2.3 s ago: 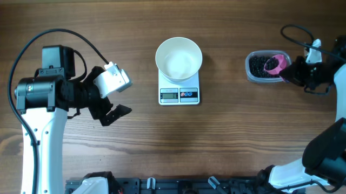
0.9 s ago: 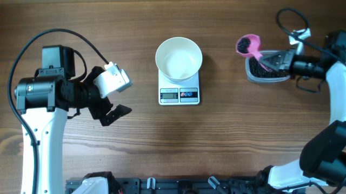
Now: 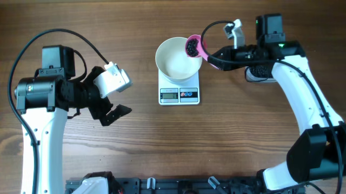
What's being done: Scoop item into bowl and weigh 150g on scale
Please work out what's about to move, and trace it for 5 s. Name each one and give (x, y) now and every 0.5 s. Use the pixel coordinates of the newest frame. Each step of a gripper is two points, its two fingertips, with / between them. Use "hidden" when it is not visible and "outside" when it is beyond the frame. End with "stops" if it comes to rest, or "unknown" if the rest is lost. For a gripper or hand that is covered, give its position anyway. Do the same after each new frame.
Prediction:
pink measuring scoop: (197, 49) (190, 52) (188, 53) (186, 54) (184, 56) hidden hidden hidden hidden hidden hidden
robot's right gripper: (209, 60)/(209, 59) (200, 63)/(200, 63) (197, 65)/(198, 64) (196, 65)/(197, 65) (194, 65)/(195, 64) (196, 63)/(196, 63) (197, 63)/(198, 62) (198, 59)/(199, 58) (253, 63)/(254, 62) (280, 67)/(281, 67) (279, 70)/(280, 70)

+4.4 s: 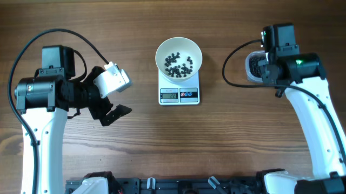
robot's right gripper: (281, 66)/(281, 66) (279, 70)/(280, 70) (280, 74)/(280, 73) (281, 77)/(282, 77) (275, 79)/(276, 79) (269, 80)/(269, 80) (269, 81)/(269, 81) (272, 83)/(272, 83) (269, 82)/(269, 82) (266, 80)/(267, 80) (266, 82)/(266, 82)

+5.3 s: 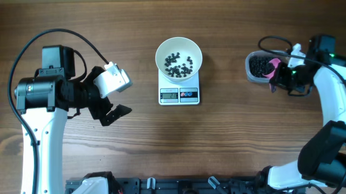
pink measuring scoop: (271, 70) (271, 64) (270, 58) (256, 51) (221, 48) (197, 50) (195, 49) stops
robot's right gripper: (271, 82)/(272, 82) (273, 78)/(273, 78) (272, 71)/(273, 71) (261, 64)/(262, 64) (223, 64)/(224, 64) (204, 67)/(204, 67) stops

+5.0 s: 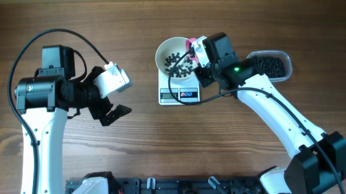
pink measuring scoop: (194, 51) (192, 50) (193, 48) (191, 48) (193, 47) (196, 44) (197, 43) (187, 46) (190, 45) hidden hidden
robot's right gripper: (202, 67)/(202, 67) (201, 66)/(201, 66) (203, 64)/(203, 63) (201, 64)/(201, 64) (201, 64)/(201, 64) (210, 52)/(210, 52) (201, 60)/(201, 59) (196, 63)/(196, 63) (202, 57)/(202, 57) (245, 66)/(246, 66) (279, 74)/(279, 74)

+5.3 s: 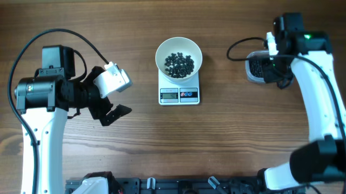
pink measuring scoop: hidden hidden hidden hidden hidden hidden (273, 68) (269, 67) (264, 59) (249, 47) (216, 44)
robot's right gripper: (275, 76)/(275, 76) (275, 75)/(275, 75) (268, 77)/(269, 77) (260, 78)/(261, 78) (265, 78)/(265, 78) (270, 76)/(270, 76) (278, 79)/(278, 79) (274, 78)/(274, 78) (269, 72)/(269, 72) (260, 62)/(260, 62) (225, 58)/(225, 57)

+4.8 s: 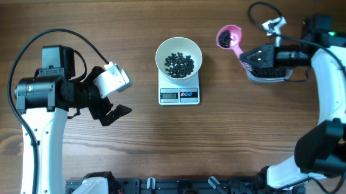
pink measuring scoop: (231, 41) (193, 47) (191, 50) (190, 54) (190, 55) hidden hidden hidden hidden hidden hidden
robot's right gripper: (239, 57)/(239, 57) (204, 63)/(205, 63) (198, 67)/(198, 67) (197, 68)/(198, 67) (201, 64)/(201, 64) (201, 61)/(202, 61) (199, 59)/(200, 59) (200, 59)/(200, 59) (252, 63)/(253, 63) (285, 69)/(286, 69) (279, 78)/(280, 78)

